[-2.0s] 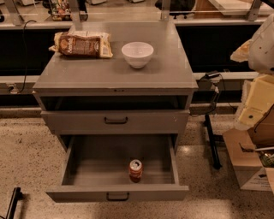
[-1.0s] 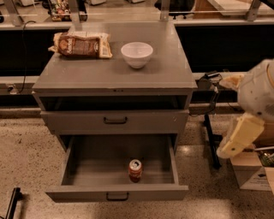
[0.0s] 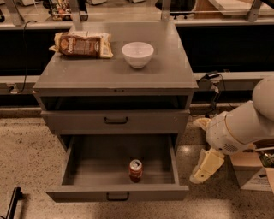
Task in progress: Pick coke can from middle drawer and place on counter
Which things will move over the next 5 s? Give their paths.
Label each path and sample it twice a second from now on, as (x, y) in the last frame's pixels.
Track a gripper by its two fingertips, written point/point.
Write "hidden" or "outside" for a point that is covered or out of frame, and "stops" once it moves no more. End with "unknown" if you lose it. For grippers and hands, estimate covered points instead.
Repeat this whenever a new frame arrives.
robot gripper with yellow fingers: (194, 123)/(192, 180) (192, 124)/(189, 180) (180, 132)/(175, 185) (169, 138)/(163, 189) (167, 136)/(160, 187) (156, 137)/(149, 182) (146, 141)/(140, 180) (140, 144)/(136, 182) (134, 148)/(131, 182) (131, 150)/(128, 181) (129, 154)/(127, 177)

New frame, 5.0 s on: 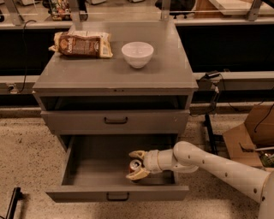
red coke can: (136, 171) (136, 171) (136, 169) (138, 166) (142, 162) (147, 157) (152, 148) (156, 127) (160, 106) (163, 90) (163, 86)
robot gripper with yellow fingers: (129, 154)/(127, 177) (131, 155)/(128, 177) (132, 158)/(129, 173) (133, 155)/(132, 170) (137, 150)/(136, 166) (140, 144)/(140, 162) (144, 135)/(146, 154) (148, 112)/(149, 132) (151, 90)/(153, 110) (153, 74)/(155, 94) (153, 70)/(154, 89)

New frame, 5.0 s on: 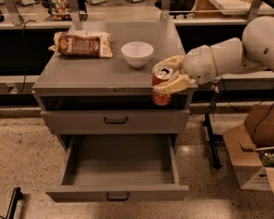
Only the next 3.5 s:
red coke can: (163, 86) (163, 74) (168, 62) (173, 59) (173, 63) (173, 67) stops
robot gripper with yellow fingers: (153, 70)/(154, 89) (155, 58)/(153, 75) (163, 45)/(158, 61) (169, 41)/(164, 55) (170, 46)/(165, 59) (172, 49)/(164, 63) (175, 46)/(163, 69) (181, 41)/(166, 71)

